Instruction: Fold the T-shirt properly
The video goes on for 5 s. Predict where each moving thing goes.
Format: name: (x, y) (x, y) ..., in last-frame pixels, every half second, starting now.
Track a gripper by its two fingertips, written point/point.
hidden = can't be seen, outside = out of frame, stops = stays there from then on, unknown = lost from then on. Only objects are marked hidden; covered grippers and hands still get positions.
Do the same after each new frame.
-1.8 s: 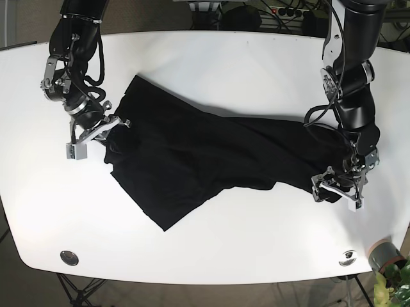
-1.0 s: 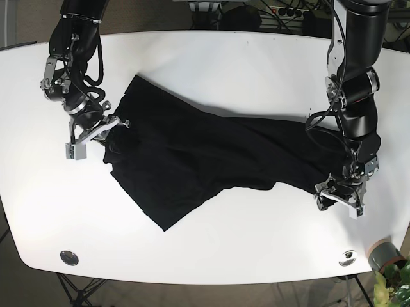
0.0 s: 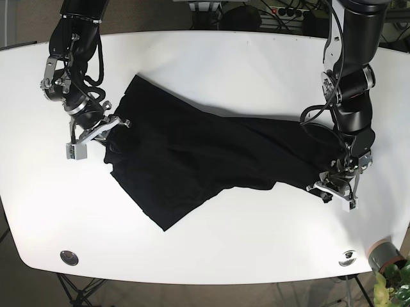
black T-shirt: (210, 152) (210, 152) (219, 174) (229, 239) (209, 268) (208, 219) (219, 181) (227, 145) (227, 136) stops
robot's left gripper: (326, 199)/(326, 199) (331, 204)/(330, 204) (351, 233)/(350, 233) (379, 292)/(378, 292) outside (391, 241)/(391, 241) (375, 163)/(375, 163) (374, 99)/(373, 99) (380, 121)/(379, 121) (376, 119)/(375, 119) (375, 123)/(375, 123)
robot's right gripper: (122, 151)/(120, 150) (121, 151)/(120, 151) (104, 195)/(102, 194) (79, 276)/(78, 276) outside (75, 219)/(74, 219) (93, 153)/(92, 153) (101, 106)/(100, 105) (103, 106)/(102, 105) (105, 111)/(91, 102) (113, 89)/(99, 80)

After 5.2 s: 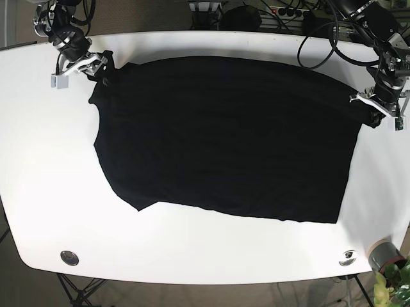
black T-shirt: (227, 136) (227, 136) (227, 136) (227, 137) (228, 135) (231, 132) (237, 128) (233, 135) (228, 140) (224, 143) (223, 143)
robot's left gripper: (375, 123)/(374, 123) (375, 123)/(374, 123) (375, 123)/(374, 123) (377, 124)/(376, 124) (377, 124)/(376, 124) (388, 118)/(387, 118) (400, 133)/(400, 133) (387, 162)/(386, 162) (372, 176)/(372, 176) (355, 177)/(349, 178) (365, 177)/(346, 178)
robot's right gripper: (116, 85)/(102, 79) (122, 65)/(103, 66) (143, 60)/(122, 68) (145, 72)/(126, 78) (138, 63)/(135, 64) (134, 53)/(133, 54) (131, 55)/(130, 56) (130, 72)/(128, 72) (127, 82)/(126, 83) (125, 86)/(121, 88) (140, 82)/(118, 89)

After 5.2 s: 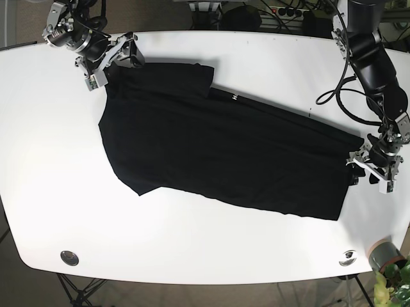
robot's left gripper: (369, 180)/(351, 181) (355, 174)/(336, 173) (352, 166)/(334, 165) (352, 166)/(334, 166) (352, 166)/(334, 165) (352, 165)/(334, 164) (353, 165)/(335, 165) (355, 169)/(336, 168) (358, 177)/(339, 175) (368, 178)/(349, 176) (365, 158)/(347, 157)
robot's right gripper: (142, 66)/(121, 73) (149, 65)/(129, 70) (159, 68)/(140, 73) (163, 77)/(154, 80) (156, 84)/(155, 85) (141, 113)/(140, 114) (121, 130)/(119, 130) (111, 124)/(95, 124) (116, 91)/(99, 90) (128, 80)/(110, 80) (128, 82)/(111, 81)

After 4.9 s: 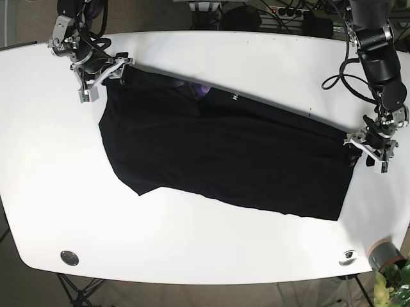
black T-shirt: (221, 145) (224, 145) (227, 134) (230, 109) (227, 102) (223, 101) stops
robot's left gripper: (367, 164)/(348, 163) (360, 152)/(353, 152) (361, 125)/(359, 124) (361, 80)/(359, 80) (358, 74)/(351, 73) (370, 88)/(353, 85) (377, 121)/(359, 119) (380, 146)/(363, 145) (372, 150)/(355, 148) (372, 150)/(355, 148) (371, 152)/(355, 151)
robot's right gripper: (128, 82)/(111, 81) (123, 83)/(114, 83) (111, 84)/(110, 84) (104, 66)/(102, 67) (102, 59)/(100, 60) (99, 69)/(78, 72) (102, 105)/(81, 109) (121, 143)/(99, 149) (144, 171)/(125, 178) (157, 163)/(139, 171) (150, 163)/(149, 164)

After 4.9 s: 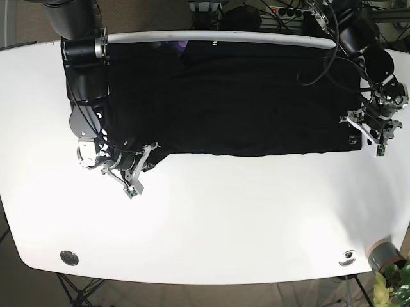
black T-shirt: (222, 100) (222, 101) (220, 103) (220, 109) (220, 117) (221, 112) (222, 101) (220, 97) (216, 97) (214, 103) (214, 114)
robot's left gripper: (369, 148)/(353, 147) (370, 150)/(355, 150) (361, 150)/(345, 150) (349, 154)/(348, 154) (363, 159)/(363, 159) (366, 154)/(365, 154) (365, 146)/(364, 146) (359, 126)/(358, 126) (376, 137)/(357, 134) (353, 142)/(333, 136) (352, 114)/(334, 110)
robot's right gripper: (151, 163)/(148, 164) (139, 174)/(138, 174) (139, 174)/(138, 175) (129, 178)/(127, 179) (111, 182)/(110, 183) (102, 154)/(100, 154) (110, 110)/(108, 110) (114, 91)/(112, 91) (118, 89)/(98, 93) (126, 113)/(107, 117) (129, 98)/(111, 101)

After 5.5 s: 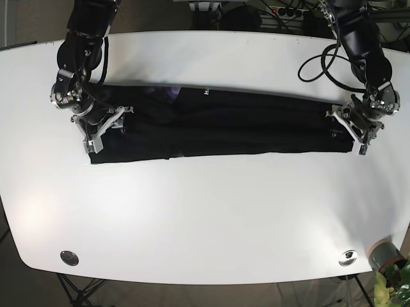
black T-shirt: (215, 124) (214, 127) (214, 127) (214, 128) (215, 129) (209, 129) (182, 130) (178, 130) stops
robot's left gripper: (349, 139)/(331, 136) (371, 147)/(351, 147) (354, 135)/(333, 136) (342, 142)/(321, 144) (330, 140)/(328, 140) (317, 152)/(315, 151) (254, 150)/(252, 149) (223, 151)/(221, 150) (222, 154)/(203, 147) (214, 175)/(188, 161) (275, 166)/(249, 158)
robot's right gripper: (127, 127)/(110, 128) (126, 134)/(108, 134) (126, 134)/(108, 135) (125, 134)/(108, 135) (125, 134)/(108, 135) (127, 134)/(109, 135) (129, 134)/(111, 134) (128, 133)/(111, 134) (129, 133)/(111, 134) (129, 133)/(111, 134) (127, 149)/(109, 150)

